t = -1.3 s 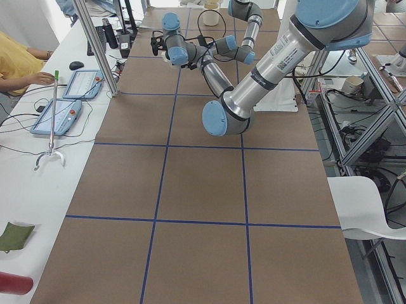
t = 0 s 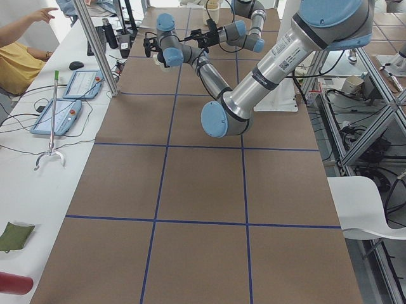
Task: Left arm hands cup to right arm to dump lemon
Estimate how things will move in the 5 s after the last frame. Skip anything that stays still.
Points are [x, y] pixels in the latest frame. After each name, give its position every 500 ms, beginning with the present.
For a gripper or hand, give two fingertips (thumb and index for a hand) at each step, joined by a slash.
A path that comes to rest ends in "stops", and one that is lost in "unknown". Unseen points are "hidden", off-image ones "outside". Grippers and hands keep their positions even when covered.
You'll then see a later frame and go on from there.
white cup: [162, 63] [159, 74] [155, 86] [156, 106] [159, 129] [164, 145] [170, 158] [175, 167] [177, 169] stops
human hand on the left: [54, 17]/[58, 9] [54, 15]/[59, 7] [54, 13]/[61, 6] [52, 30]/[57, 27] [48, 56]/[51, 59] [46, 66]/[48, 71] [45, 67]/[48, 71] [41, 65]/[44, 69] [31, 56]/[34, 59] [21, 48]/[24, 49] [28, 49]/[32, 51]
human hand on the right: [54, 54]/[56, 57] [55, 50]/[58, 52] [57, 47]/[60, 46] [55, 49]/[58, 49] [51, 53]/[53, 56] stops
robot's left gripper: [166, 66]/[166, 65] [157, 77]/[157, 77] [154, 88]/[154, 88] [153, 105]/[153, 104] [155, 129]/[155, 128] [162, 157]/[162, 156] [165, 169]/[165, 168] [171, 168]/[171, 167] [174, 170]/[174, 169] [171, 172]/[175, 162] [164, 174]/[170, 158]
robot's right gripper: [189, 54]/[185, 41] [178, 51]/[174, 38] [164, 43]/[161, 31] [161, 37]/[159, 26] [164, 21]/[163, 14] [168, 5]/outside outside [184, 0]/outside stops

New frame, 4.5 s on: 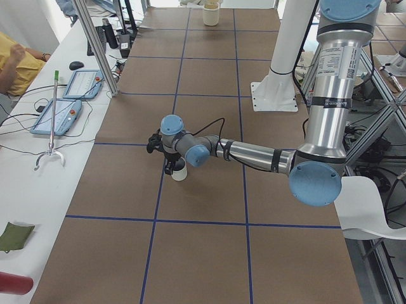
human hand on the left: [21, 47]/[24, 49] [28, 49]/[32, 51] [35, 50]/[39, 53] [42, 55]/[46, 59] [49, 65]/[51, 69] [48, 66]/[50, 70] [46, 66]/[48, 71] [49, 64]/[49, 72] [52, 63]/[51, 73] [56, 66]/[54, 77] [57, 69]/[55, 78]
robot's left gripper: [171, 172]/[175, 162] [163, 174]/[170, 158] [155, 189]/[166, 172] [165, 216]/[175, 195] [172, 220]/[180, 198] [177, 221]/[184, 199] [177, 223]/[184, 200] [176, 221]/[183, 199] stops
robot's right gripper: [185, 1]/outside [186, 1]/outside [188, 2]/outside [188, 4]/outside [193, 9]/[192, 3] stops

